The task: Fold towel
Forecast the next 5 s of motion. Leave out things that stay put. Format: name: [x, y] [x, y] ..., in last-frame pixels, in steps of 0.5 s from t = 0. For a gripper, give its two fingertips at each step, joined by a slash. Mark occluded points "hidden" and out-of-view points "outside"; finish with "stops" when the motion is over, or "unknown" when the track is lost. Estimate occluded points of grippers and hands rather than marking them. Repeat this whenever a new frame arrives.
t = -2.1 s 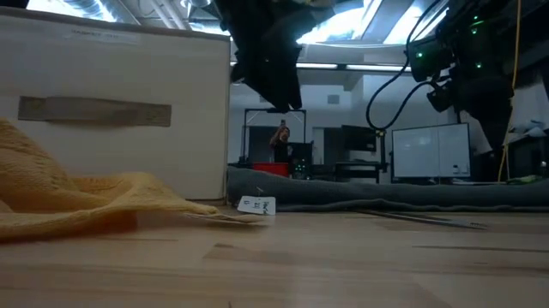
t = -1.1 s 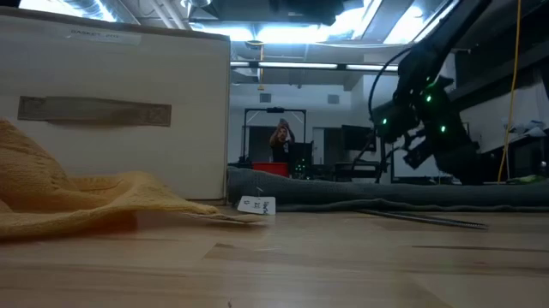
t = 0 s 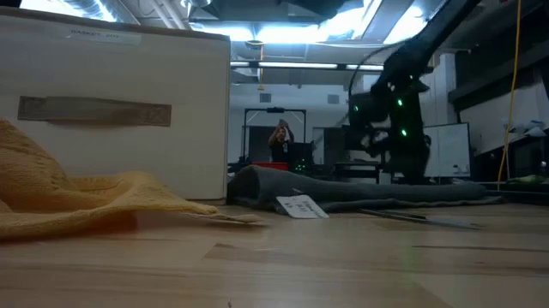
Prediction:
dark grey towel: [352, 191] [352, 191] [352, 191] [373, 191] [379, 191] [379, 192] [379, 192] [395, 193] [420, 196] [446, 199] [456, 200]
robot's left gripper: [333, 8]/outside [333, 9]/outside [333, 9]/[338, 0] [333, 9]/outside [333, 9]/outside [333, 9]/outside [333, 9]/[338, 0] [333, 9]/outside [333, 9]/[338, 0] [333, 9]/outside [343, 59]/[352, 51]
robot's right gripper: [413, 190]/[414, 187] [378, 164]/[378, 164] [421, 195]/[421, 195] [450, 204]/[450, 204] [466, 193]/[466, 193] [438, 163]/[438, 163] [415, 167]/[416, 167] [412, 198]/[412, 198] outside outside outside

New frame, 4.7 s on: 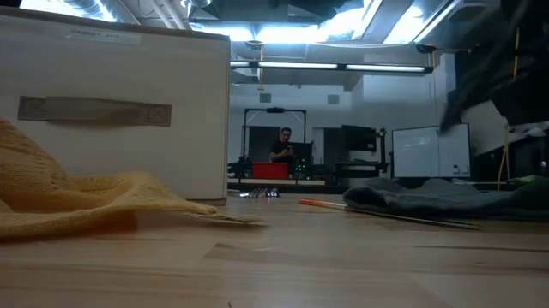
knife with orange handle: [388, 215] [388, 215] [388, 215] [388, 215] [388, 215] [388, 215] [388, 215] [386, 215] [346, 213] [305, 211] [305, 211]
robot's left gripper: [333, 12]/[340, 1] [371, 85]/[383, 79] [378, 150]/[391, 151] [363, 172]/[373, 176] [367, 187]/[378, 191] [394, 167]/[407, 168] [381, 163]/[393, 164] [354, 194]/[363, 198] [372, 202]/[382, 207] [412, 145]/[425, 144] [413, 135]/[423, 135]
robot's right gripper: outside [533, 153]/[533, 153] outside [540, 78]/[540, 78] [534, 47]/[533, 48] [534, 44]/[534, 45] [530, 46]/[529, 46] [523, 47]/[523, 48] [524, 48]/[523, 49] [525, 47]/[522, 49] outside/[534, 74]

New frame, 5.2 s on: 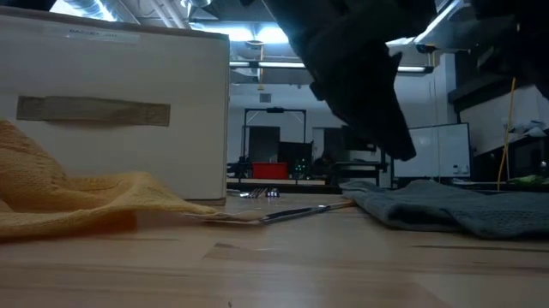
dark grey towel: [461, 209] [461, 209] [461, 209] [461, 209] [461, 209] [461, 209] [461, 209] [461, 209] [462, 208] [463, 206] [466, 196]
robot's left gripper: [403, 145]/[410, 145] [415, 137]/[416, 139] [433, 126]/[440, 126] [426, 131]/[432, 133] [420, 136]/[425, 138] [418, 137]/[424, 138] [403, 148]/[403, 152] [404, 191]/[397, 203] [414, 206]/[411, 220] [418, 219]/[418, 220] [428, 176]/[428, 176]

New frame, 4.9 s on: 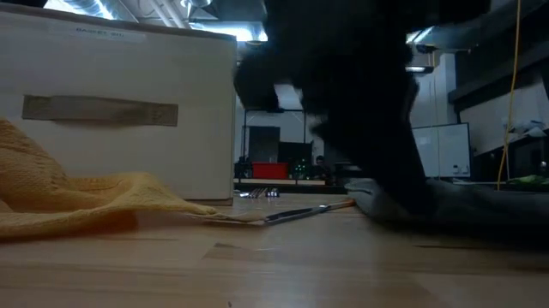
dark grey towel: [463, 204] [477, 164] [490, 155] [486, 155] [478, 192] [471, 216] [476, 202] [480, 195] [469, 209] [467, 212] [467, 212]
knife with orange handle: [306, 212] [316, 213] [321, 214] [323, 214] [325, 214] [327, 215] [334, 215] [341, 215] stops
robot's left gripper: [425, 191]/[425, 191] outside outside outside outside outside outside [420, 89]/[421, 89] [367, 156]/[385, 156] [431, 125]/[466, 118] [542, 51]/outside

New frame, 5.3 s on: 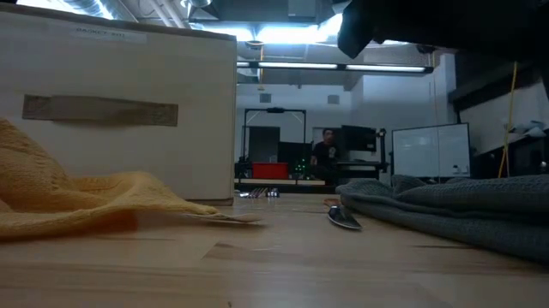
robot's left gripper: outside outside outside outside [536, 57]/outside outside outside outside outside outside outside

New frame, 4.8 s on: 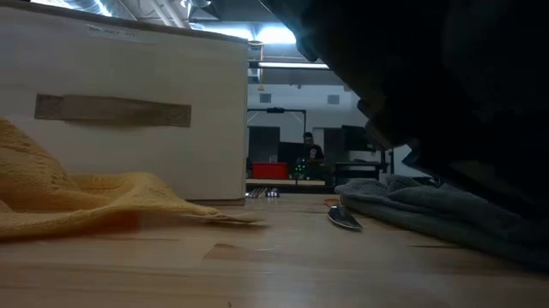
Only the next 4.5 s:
dark grey towel: [467, 216] [482, 224] [489, 225] [483, 226] [473, 211] [462, 193] [458, 189] [463, 184] [451, 188] [433, 202]
robot's left gripper: outside outside outside outside [524, 50]/[524, 50] [427, 99]/[427, 99] [417, 99]/[417, 99] [458, 51]/[459, 51] [420, 67]/[420, 67] [351, 115]/[351, 115]
robot's right gripper: outside outside outside outside outside outside [521, 23]/[517, 23] outside [530, 49]/[525, 50] [463, 120]/[460, 120]

